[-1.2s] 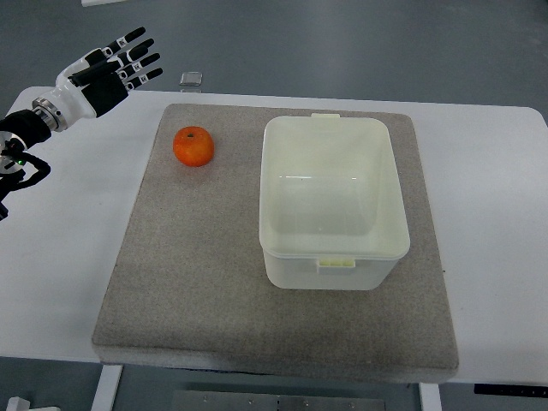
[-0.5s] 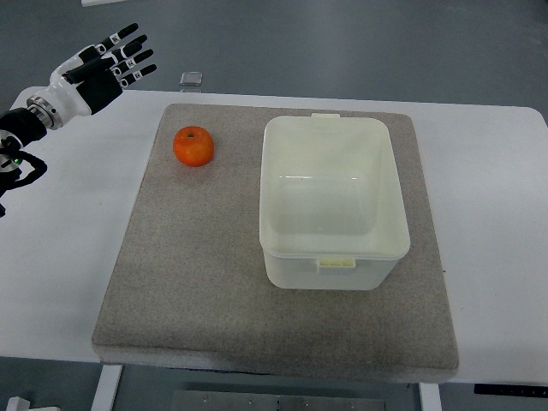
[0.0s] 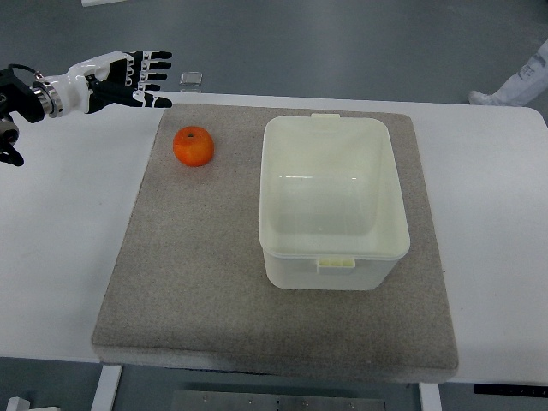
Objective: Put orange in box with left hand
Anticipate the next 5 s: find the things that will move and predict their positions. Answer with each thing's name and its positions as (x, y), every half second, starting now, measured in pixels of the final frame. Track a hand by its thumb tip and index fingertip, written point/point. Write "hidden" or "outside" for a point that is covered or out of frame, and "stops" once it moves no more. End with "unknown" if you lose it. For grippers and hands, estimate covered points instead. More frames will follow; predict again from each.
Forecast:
orange: (193, 146) (193, 146) (193, 146) (193, 147) (200, 118) (254, 106) (320, 144) (323, 175) (323, 185) (314, 200) (304, 216)
black and white robot hand: (171, 104)/(171, 55) (177, 139)/(196, 89) (183, 168)/(217, 119) (185, 170)/(215, 131) (192, 142)/(221, 107) (241, 131)/(281, 96) (299, 168)/(351, 139) (300, 195)/(352, 173) (297, 188)/(350, 162) (260, 135)/(289, 101) (223, 81)/(228, 40)

